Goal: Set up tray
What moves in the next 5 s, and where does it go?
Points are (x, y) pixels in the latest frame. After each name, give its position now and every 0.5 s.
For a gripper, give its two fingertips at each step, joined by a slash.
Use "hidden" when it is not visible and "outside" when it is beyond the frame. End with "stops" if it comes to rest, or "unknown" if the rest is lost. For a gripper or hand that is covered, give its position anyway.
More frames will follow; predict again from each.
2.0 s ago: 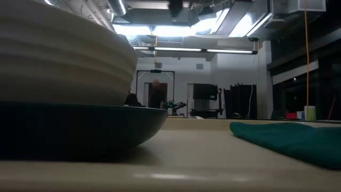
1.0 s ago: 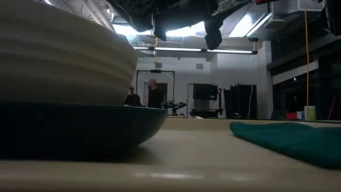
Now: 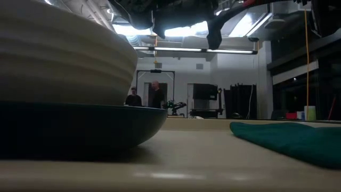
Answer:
red-handled knife: (246, 2) (248, 1) hidden hidden hidden hidden (234, 17) (243, 16) (247, 12) (248, 14) (245, 19)
robot's left gripper: (253, 2)/outside outside outside outside outside (238, 19)/(238, 19) (236, 8)/(236, 7) (241, 14)/(241, 13) (247, 5)/(247, 4) stops
robot's right gripper: (246, 2)/(247, 4) (246, 1)/(247, 4) outside outside outside outside (264, 16)/(265, 21) (260, 3)/(260, 8) (254, 8)/(253, 13) (249, 11)/(248, 17) (240, 19)/(240, 20)

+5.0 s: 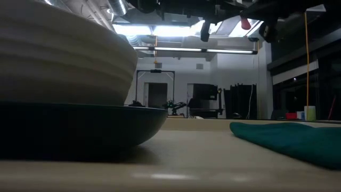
red-handled knife: (245, 19) (243, 20) (244, 14) (244, 11) (244, 12) (245, 12) (245, 11) (245, 10) (246, 8) (261, 12) (277, 26)
robot's left gripper: (247, 7)/(248, 6) (246, 8)/(246, 7) (244, 8)/(245, 7) (244, 6)/(244, 5) (244, 7)/(244, 6) (244, 6)/(244, 6) (244, 6)/(244, 5) (244, 5)/(245, 1) (244, 1)/outside outside outside
robot's right gripper: (240, 19)/(240, 20) (239, 21)/(239, 21) (244, 8)/(243, 15) (251, 6)/(251, 18) (237, 8)/(237, 19) (236, 9)/(236, 13) (237, 6)/(237, 8) (237, 6)/(237, 8) (238, 7)/(238, 9) (256, 13)/(256, 15) (270, 26)/(270, 28)

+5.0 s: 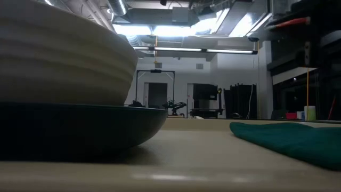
red-handled knife: (277, 26) (305, 33) (330, 55) (326, 93) (327, 103) (325, 104) (323, 106) (323, 106) (323, 106) (323, 107) (324, 109)
robot's right gripper: (270, 26)/(270, 28) (295, 30)/(296, 33) outside outside outside outside outside outside outside outside outside

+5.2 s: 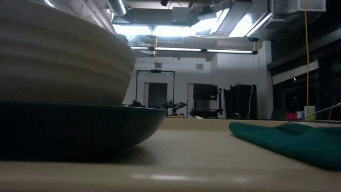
red-handled knife: (324, 110) (320, 128) (317, 139) stops
robot's left gripper: outside outside outside (228, 22)/(228, 12) outside outside (254, 0)/(254, 0) (249, 7)/(249, 7) outside outside outside
robot's right gripper: outside outside outside (304, 1)/(306, 23) outside outside outside outside outside outside outside

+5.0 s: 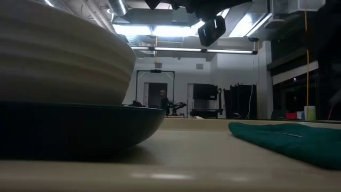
green cloth napkin: (297, 141) (297, 141) (296, 141) (294, 141) (292, 141) (287, 141) (289, 140) (291, 139) (296, 138) (293, 140) (292, 141)
white ribbed bowl: (57, 61) (57, 61) (56, 61) (55, 62) (55, 63) (53, 63) (53, 63) (53, 63) (54, 63) (58, 60) (62, 55)
robot's left gripper: outside outside (253, 26)/(253, 25) (332, 41)/(332, 40) outside (320, 139)/(321, 139) (307, 131)/(307, 131) (296, 142)/(296, 142) (288, 136)/(289, 136) (278, 140)/(278, 140) (279, 137)/(280, 137)

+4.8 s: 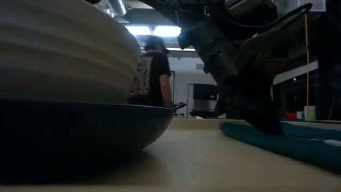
robot's left gripper: (278, 139)/(278, 139) (289, 115)/(289, 115) (273, 82)/(273, 82) (254, 124)/(254, 124) (247, 133)/(247, 133) (246, 131)/(246, 131) (255, 139)/(255, 139) stops

